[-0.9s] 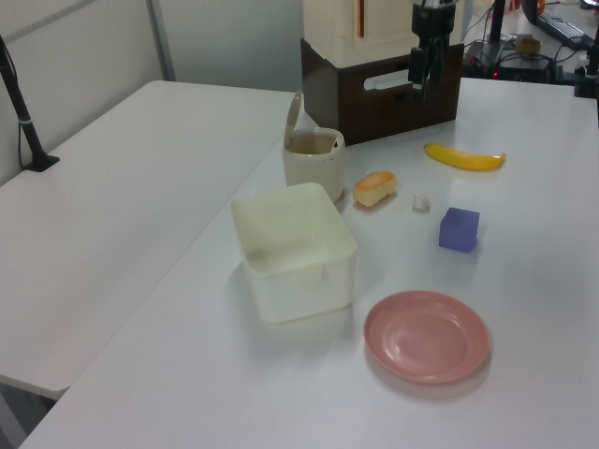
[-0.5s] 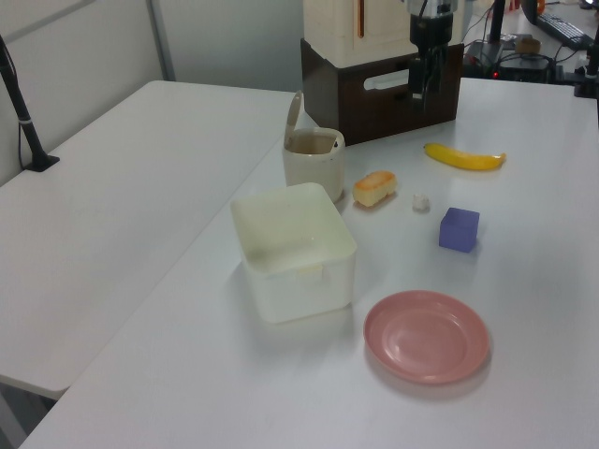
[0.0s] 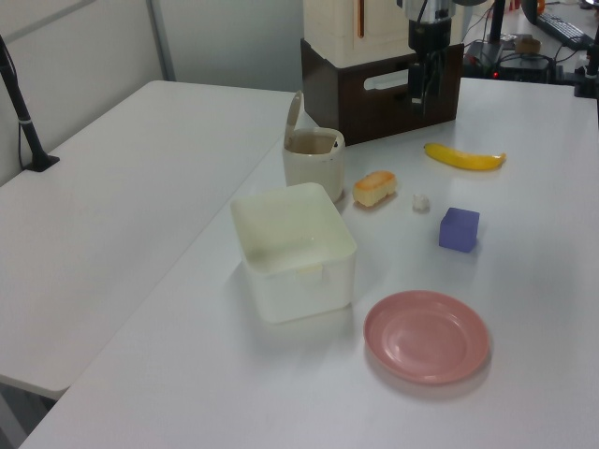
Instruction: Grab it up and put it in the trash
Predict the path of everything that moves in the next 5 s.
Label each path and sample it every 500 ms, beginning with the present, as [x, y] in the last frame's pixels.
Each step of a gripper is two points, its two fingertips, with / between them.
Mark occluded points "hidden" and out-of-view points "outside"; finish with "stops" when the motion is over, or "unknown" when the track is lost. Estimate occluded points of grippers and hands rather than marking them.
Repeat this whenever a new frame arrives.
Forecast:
small white crumpled paper ball: [420, 202] [420, 202] [420, 202] [420, 202] [420, 202] [420, 200] [396, 167] [347, 121] hidden hidden hidden
gripper: [433, 95]/[419, 113] [431, 102]/[419, 121] [424, 141]/[416, 161] [430, 170]/[427, 189] [425, 184]/[423, 199] [422, 195]/[421, 202] [404, 174]/[404, 176] [346, 97]/[345, 99] [335, 98]/[319, 107] [384, 103]/[370, 116] [438, 75]/[425, 91]

